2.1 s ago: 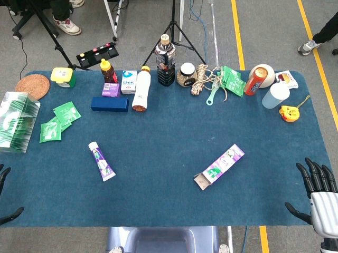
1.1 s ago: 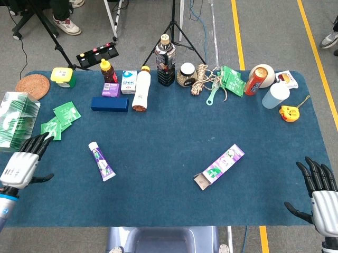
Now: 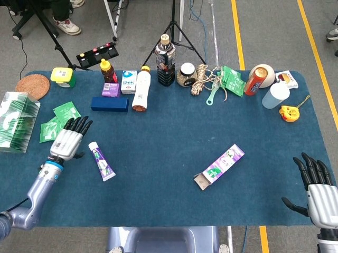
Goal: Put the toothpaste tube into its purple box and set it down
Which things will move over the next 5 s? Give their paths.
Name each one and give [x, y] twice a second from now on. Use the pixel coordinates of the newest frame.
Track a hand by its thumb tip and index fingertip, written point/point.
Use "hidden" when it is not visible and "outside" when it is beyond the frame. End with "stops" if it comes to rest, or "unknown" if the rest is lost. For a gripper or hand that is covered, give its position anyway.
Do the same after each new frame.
purple toothpaste tube with white cap: [102, 162] [104, 161] [109, 160] [110, 162] [110, 162] [110, 162] [110, 162] [111, 161] [111, 158] [110, 155] [105, 147]
left robot hand: [84, 153]/[92, 121] [96, 151]/[106, 118] [118, 148]/[127, 117] [135, 152]/[148, 123] [129, 157]/[140, 125] [107, 172]/[116, 137] [106, 175]/[114, 144] [107, 172]/[113, 148] [105, 166]/[109, 152] [104, 162]/[108, 150] [100, 153]/[103, 142]
right robot hand: [282, 198]/[294, 158] [283, 195]/[295, 154] [284, 193]/[297, 153] [286, 192]/[299, 152] [284, 193]/[297, 153] [283, 195]/[295, 154] [283, 196]/[294, 155] [282, 196]/[294, 155] [281, 196]/[292, 155] [280, 196]/[290, 155] [274, 191]/[273, 152]

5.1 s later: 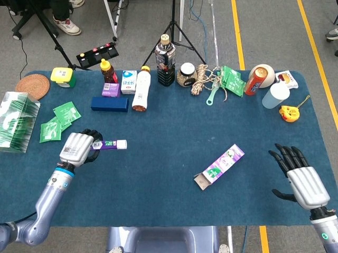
purple toothpaste tube with white cap: [104, 145] [88, 138] [80, 137] [79, 138] [87, 142] [108, 149] [131, 153] [135, 150] [136, 151] [142, 154] [146, 156]
long purple toothpaste box: [221, 166] [221, 166] [221, 167] [219, 168] [213, 166] [203, 162] [191, 162] [187, 163] [186, 164] [183, 164] [180, 164]
left robot hand: [99, 151]/[101, 140] [82, 144]/[85, 133] [75, 143]/[78, 131] [74, 144]/[77, 132] [81, 148]/[85, 136] [100, 154]/[106, 142] [122, 158]/[129, 144] [126, 155]/[133, 140] [127, 156]/[135, 140] [133, 159]/[141, 143] [137, 161]/[145, 144]
right robot hand: [273, 190]/[269, 151] [251, 180]/[232, 151] [244, 175]/[223, 153] [238, 172]/[222, 154] [230, 170]/[219, 153] [219, 171]/[213, 153] [207, 174]/[204, 156] [203, 175]/[200, 156] [201, 177]/[199, 158] [198, 177]/[196, 157] [195, 177]/[193, 157]

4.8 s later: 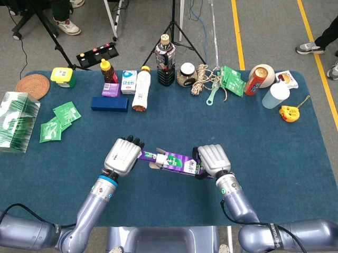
purple toothpaste tube with white cap: [145, 155] [147, 156] [157, 158] [164, 160] hidden hidden hidden hidden hidden hidden hidden
long purple toothpaste box: [181, 164] [179, 164] [179, 164] [177, 165] [177, 163] [181, 158] [184, 150] [194, 145] [206, 144] [211, 148] [214, 150]
left robot hand: [136, 160]/[144, 144] [138, 161]/[146, 145] [146, 163]/[153, 146] [152, 165]/[159, 148] [151, 164]/[158, 142] [135, 155]/[146, 120] [102, 139]/[105, 98] [62, 139]/[56, 96] [43, 148]/[35, 106] [42, 152]/[34, 111] [37, 166]/[25, 125]
right robot hand: [196, 177]/[194, 157] [194, 177]/[192, 157] [194, 177]/[191, 157] [192, 177]/[190, 158] [191, 176]/[190, 157] [194, 171]/[194, 152] [195, 165]/[197, 145] [203, 159]/[204, 140] [220, 155]/[218, 137] [225, 160]/[220, 136] [233, 169]/[226, 134]

